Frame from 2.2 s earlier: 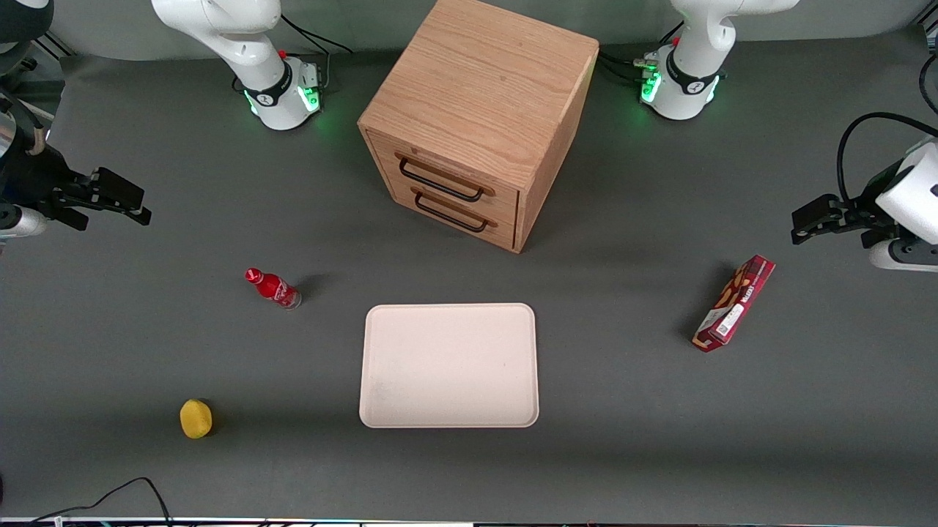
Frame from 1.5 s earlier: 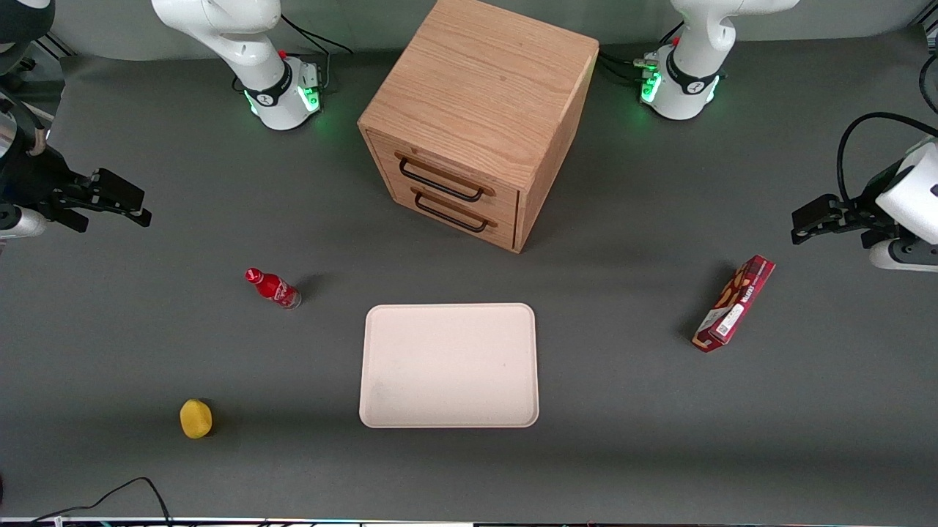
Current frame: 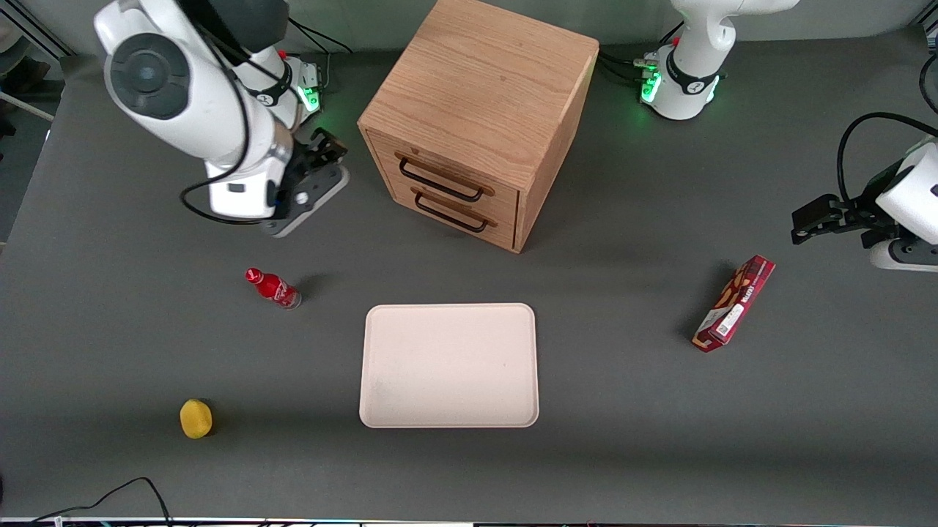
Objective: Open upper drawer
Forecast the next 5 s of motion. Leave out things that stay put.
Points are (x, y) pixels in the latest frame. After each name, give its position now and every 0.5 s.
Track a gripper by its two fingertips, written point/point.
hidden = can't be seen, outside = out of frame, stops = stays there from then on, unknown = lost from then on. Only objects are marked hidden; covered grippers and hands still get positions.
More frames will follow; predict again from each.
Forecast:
wooden upper drawer with black handle: (469, 135) (469, 135) (469, 135) (469, 135) (469, 135) (469, 135) (469, 135) (469, 135) (469, 135) (467, 138) (459, 152)
gripper: (296, 205)/(338, 170) (342, 221)/(373, 178) (397, 218)/(423, 175) (414, 220)/(437, 177) (423, 222)/(444, 179) (423, 228)/(444, 186) (426, 228)/(446, 186) (429, 229)/(449, 188) (427, 231)/(448, 191) (426, 233)/(446, 193) (410, 249)/(433, 210)

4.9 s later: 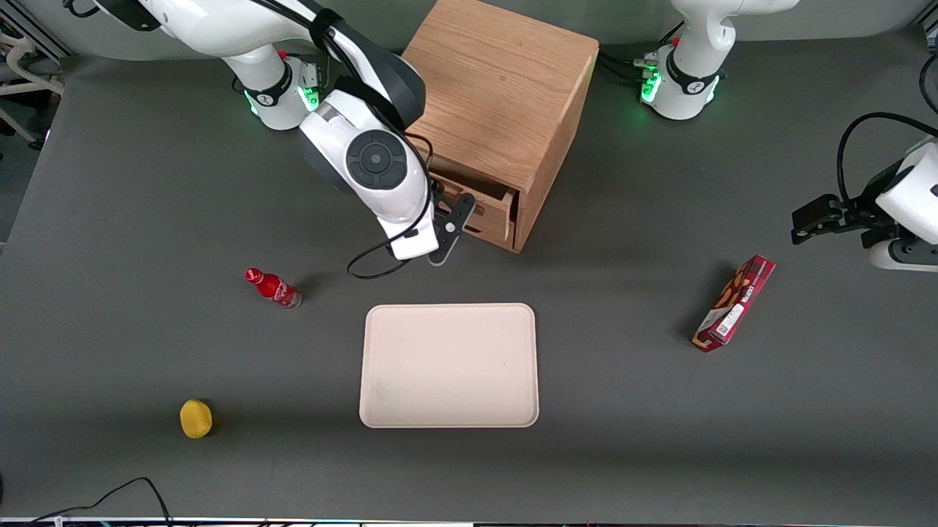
wooden upper drawer with black handle: (460, 151) (454, 163) (447, 174) (441, 186) (437, 194) (432, 202) (429, 208) (426, 213) stops
gripper: (411, 248)/(434, 208) (403, 260)/(427, 221) (402, 277)/(423, 236) (394, 286)/(415, 244) (382, 296)/(403, 254) (374, 298)/(395, 256) (361, 304)/(383, 261) (349, 307)/(372, 264) (330, 307)/(355, 263) (247, 297)/(285, 250) (149, 263)/(203, 223)

